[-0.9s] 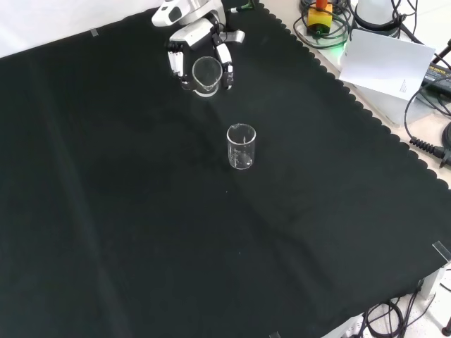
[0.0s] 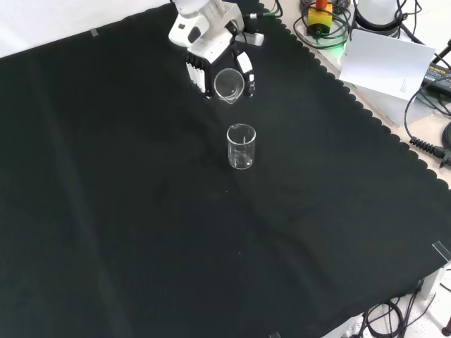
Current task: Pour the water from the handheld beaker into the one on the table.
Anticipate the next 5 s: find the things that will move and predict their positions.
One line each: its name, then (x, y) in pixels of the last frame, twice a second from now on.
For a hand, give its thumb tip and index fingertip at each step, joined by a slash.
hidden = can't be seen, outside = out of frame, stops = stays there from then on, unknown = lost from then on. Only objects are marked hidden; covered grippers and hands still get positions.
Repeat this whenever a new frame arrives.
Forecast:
clear glass beaker: (229, 85) (234, 93) (235, 99) (233, 99) (234, 101) (235, 102) (237, 103) stops
white five-fingered robot hand: (250, 94)/(211, 95) (254, 99)/(216, 104) (256, 103)/(218, 111) (254, 104)/(216, 113) (255, 104)/(217, 115) (257, 104)/(219, 117) (259, 104)/(220, 119) (259, 105)/(221, 120) (260, 105)/(222, 121) stops

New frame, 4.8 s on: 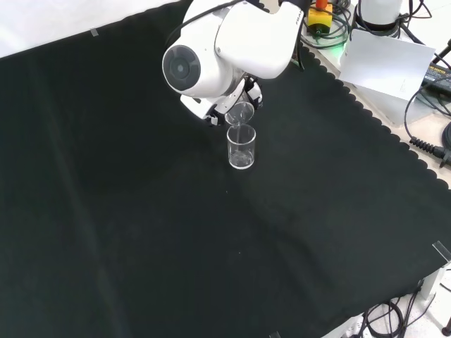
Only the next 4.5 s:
clear glass beaker: (238, 106) (239, 107) (240, 107) (240, 107) (240, 107) (240, 107) (239, 109) (238, 109) (234, 105) (229, 100)
white five-fingered robot hand: (259, 106)/(221, 124) (260, 106)/(222, 124) (261, 106)/(224, 123) (261, 106)/(224, 124) (261, 106)/(224, 124) (261, 106)/(223, 125) (260, 108)/(223, 127) (258, 108)/(221, 127) (255, 107)/(217, 122) (250, 103)/(212, 115)

